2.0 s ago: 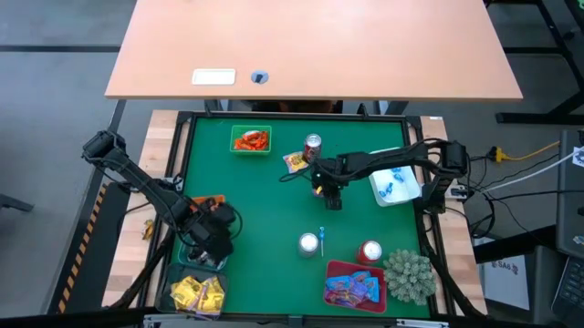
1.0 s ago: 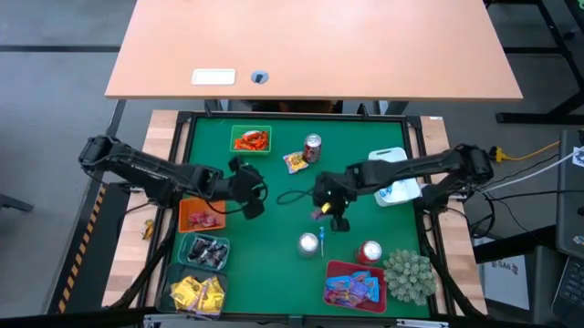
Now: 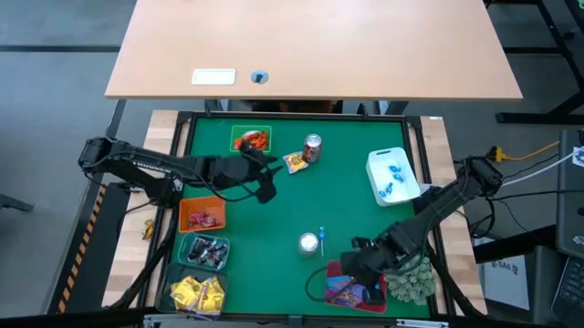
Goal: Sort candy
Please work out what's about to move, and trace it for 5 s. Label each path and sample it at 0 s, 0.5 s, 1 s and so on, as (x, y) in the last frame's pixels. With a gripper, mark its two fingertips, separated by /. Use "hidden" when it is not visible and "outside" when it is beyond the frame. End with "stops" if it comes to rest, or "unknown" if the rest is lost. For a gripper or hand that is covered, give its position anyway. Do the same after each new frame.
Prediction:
yellow candy packet: (296, 162) (296, 162) (296, 162) (296, 162) (297, 163) (297, 161) (294, 165) (275, 200) (234, 264) (194, 293) (188, 294)
robot's left gripper: (280, 160)/(283, 167) (293, 152)/(296, 159) (297, 146)/(300, 151) (297, 158)/(300, 163) (296, 161)/(299, 166) (298, 162)/(298, 162) (300, 159)/(300, 159) (280, 195)/(280, 195) (240, 265)/(240, 265) (203, 292)/(203, 292) (192, 283)/(192, 283)
robot's right gripper: (355, 282)/(355, 282) (357, 288)/(356, 280) (357, 289)/(355, 278) (355, 286)/(353, 276) (354, 287)/(353, 276) (354, 287)/(353, 276) (348, 279)/(347, 269) (339, 266)/(339, 256) (331, 255)/(332, 244) stops

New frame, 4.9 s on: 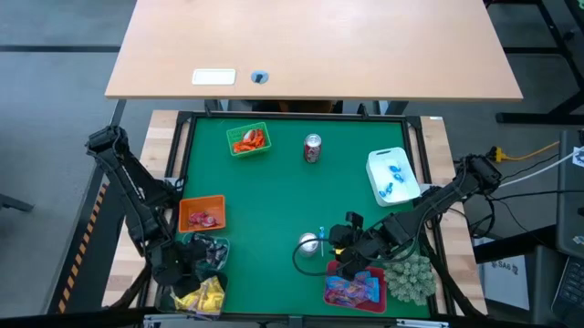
robot's left gripper: (193, 285)/(193, 285) (192, 278)/(194, 283) (196, 276)/(198, 281) (200, 274)/(202, 278) (202, 272)/(204, 277) (202, 272)/(205, 276) (203, 271)/(206, 276) stops
robot's right gripper: (330, 252)/(332, 242) (329, 249)/(333, 240) (328, 230)/(333, 224) (324, 232)/(330, 227) (320, 232)/(326, 226) (320, 231)/(326, 226) (323, 231)/(328, 224) (327, 239)/(326, 229) (329, 236)/(327, 226) (331, 238)/(329, 229) (329, 237)/(328, 232)

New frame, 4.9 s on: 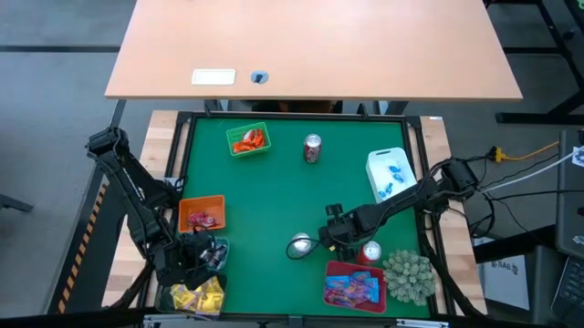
yellow candy packet: (186, 291) (186, 291) (192, 285) stops
blue lollipop: (320, 241) (320, 241) (325, 238) (340, 210) (355, 189) (372, 176) (391, 167) stops
robot's left gripper: (206, 269)/(209, 273) (206, 269)/(209, 273) (221, 271)/(222, 276) (266, 232)/(265, 239) (270, 185)/(270, 192) (239, 178)/(239, 185) (231, 174)/(231, 181) (228, 169)/(229, 175) (231, 178)/(232, 184) (231, 176)/(232, 183) (232, 169)/(234, 175)
robot's right gripper: (329, 237)/(328, 231) (328, 236)/(328, 235) (332, 231)/(332, 231) (346, 206)/(346, 206) (366, 183)/(366, 183) (381, 181)/(381, 180) (398, 164)/(398, 164) (408, 172)/(408, 172) stops

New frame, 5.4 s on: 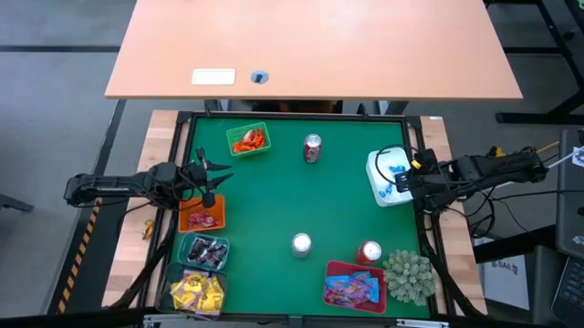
robot's right gripper: (404, 173)/(404, 173) (401, 174)/(404, 173) (397, 174)/(401, 171) (390, 169)/(390, 168) (376, 177)/(376, 177) (381, 177)/(381, 177) (377, 180)/(377, 180) (370, 182)/(370, 182) (366, 181)/(366, 181) stops

